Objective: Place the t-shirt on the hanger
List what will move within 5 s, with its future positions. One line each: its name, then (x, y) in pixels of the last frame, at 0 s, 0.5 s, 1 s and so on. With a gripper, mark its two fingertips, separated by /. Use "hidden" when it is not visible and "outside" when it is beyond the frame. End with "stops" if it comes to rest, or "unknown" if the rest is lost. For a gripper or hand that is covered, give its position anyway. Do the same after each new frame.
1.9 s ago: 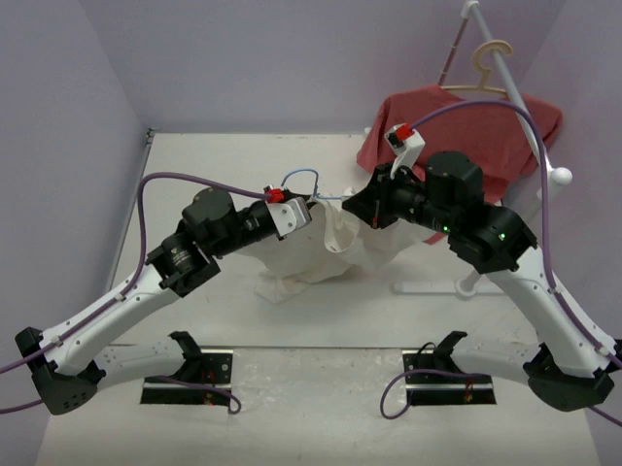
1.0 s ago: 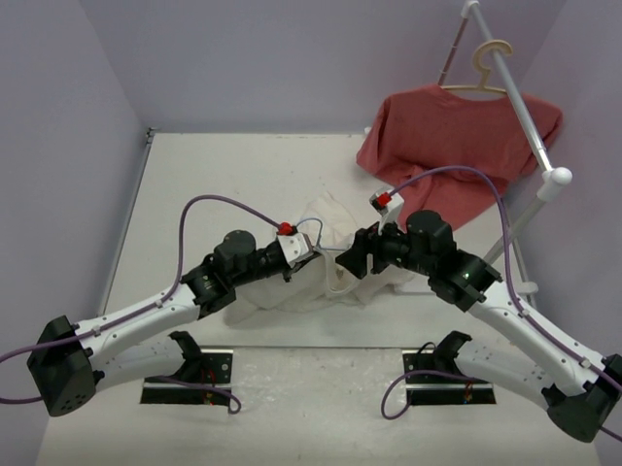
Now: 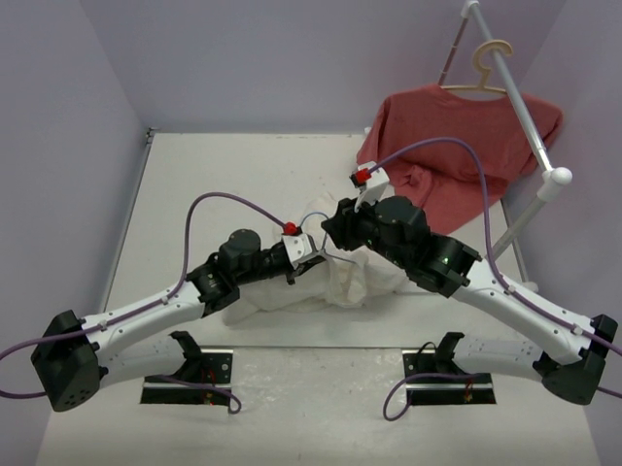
blue wire hanger: (321, 257) (337, 251) (353, 245) (370, 230) (376, 190) (375, 164) (351, 183) (324, 188) (312, 199) (317, 209) (343, 210)
white t-shirt: (313, 266) (319, 265) (324, 264) (343, 257) (348, 235) (350, 222) (341, 238) (324, 244) (319, 251) (323, 259) (329, 259)
robot's left gripper: (326, 255)/(327, 256) (326, 250)/(326, 251) (295, 221)/(319, 251) (264, 224)/(294, 245) (243, 155)/(284, 179) (284, 129)/(316, 175) (337, 179)/(343, 192) (327, 197)/(327, 198) (314, 199)/(314, 200) (326, 203)/(325, 204) (317, 156)/(321, 169)
robot's right gripper: (324, 222)/(332, 218) (314, 223)/(315, 222) (343, 212)/(343, 212) (370, 200)/(370, 200) (404, 119)/(405, 119) (341, 122)/(342, 122) (334, 145)/(334, 145) (326, 167)/(331, 163) (385, 205)/(416, 175) (369, 269)/(377, 256) (365, 252)/(375, 243)

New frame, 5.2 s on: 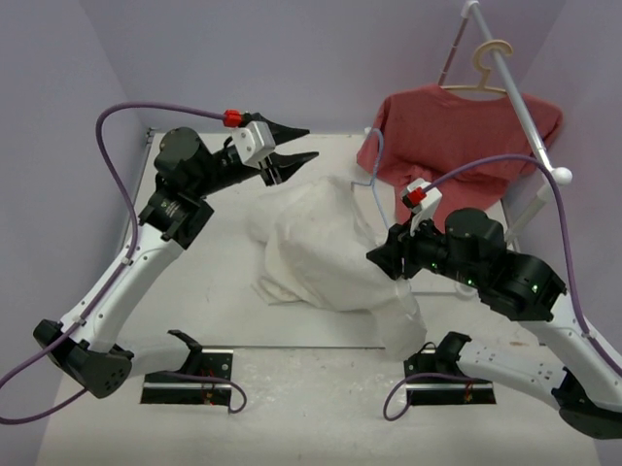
blue wire hanger: (365, 214) (374, 217) (374, 217) (372, 216) (370, 207) (368, 196) (364, 215) (368, 233) (371, 244) (368, 246) (376, 227)
white t-shirt: (336, 258) (344, 269) (342, 270) (341, 270) (345, 256) (351, 234) (354, 242) (351, 253) (351, 260) (343, 272) (336, 277)
robot's left gripper: (310, 133)/(318, 151) (300, 140)/(324, 165) (347, 189)/(359, 187) (374, 201)/(377, 197) (390, 197)/(390, 197) (381, 212)/(381, 212) (358, 252)/(358, 252) (359, 286)/(359, 286) (368, 277)/(368, 277) (374, 268)/(374, 268) (359, 180)/(357, 191)
robot's right gripper: (368, 253)/(378, 244) (367, 248)/(379, 243) (364, 246)/(376, 240) (363, 246)/(374, 239) (358, 249)/(369, 243) (403, 226)/(437, 215) (407, 222)/(443, 198) (377, 235)/(404, 198) (368, 234)/(391, 199) (363, 222)/(364, 221) (380, 205)/(380, 204)

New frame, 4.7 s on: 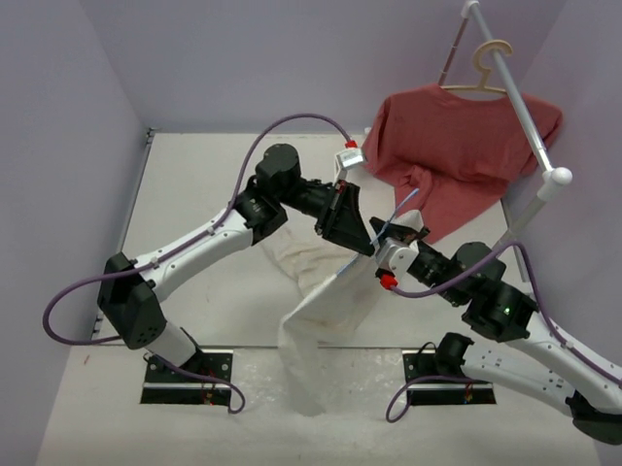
blue wire hanger: (364, 249) (389, 208) (424, 173) (438, 159) (464, 143) (472, 144) (476, 149) (476, 155) stops
white t-shirt: (335, 282) (338, 270) (359, 236) (382, 224) (402, 206) (410, 205) (415, 207) (422, 211) (429, 213) stops
robot's left gripper: (374, 248)/(372, 249) (274, 97)/(290, 97) (241, 118)/(262, 129) (254, 172)/(272, 182) (257, 177)/(274, 189) (260, 177)/(276, 190) (263, 180)/(277, 193) (263, 181)/(277, 195) (256, 179)/(274, 189) (244, 180)/(268, 187) (244, 182)/(268, 189)
robot's right gripper: (370, 219)/(370, 218) (394, 180)/(395, 180) (451, 138)/(452, 138) (445, 149)/(446, 149) (476, 130)/(477, 130) (493, 131)/(494, 130) (486, 141)/(486, 141) (484, 150)/(496, 145) (454, 157)/(500, 146) (405, 217)/(426, 216) (396, 254)/(422, 255)

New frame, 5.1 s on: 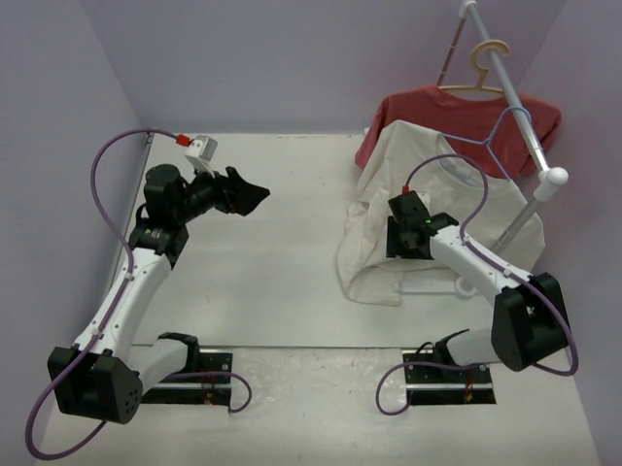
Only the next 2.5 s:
robot's left gripper: (243, 183)/(268, 191) (190, 190)/(226, 183) (155, 235)/(192, 222) (152, 236)/(190, 223) (155, 232)/(194, 222) (157, 231)/(196, 222)
robot's right gripper: (395, 254)/(420, 255) (389, 241)/(425, 235) (443, 259)/(480, 253) (479, 279)/(514, 273) (469, 263)/(512, 263) (473, 261)/(516, 264)

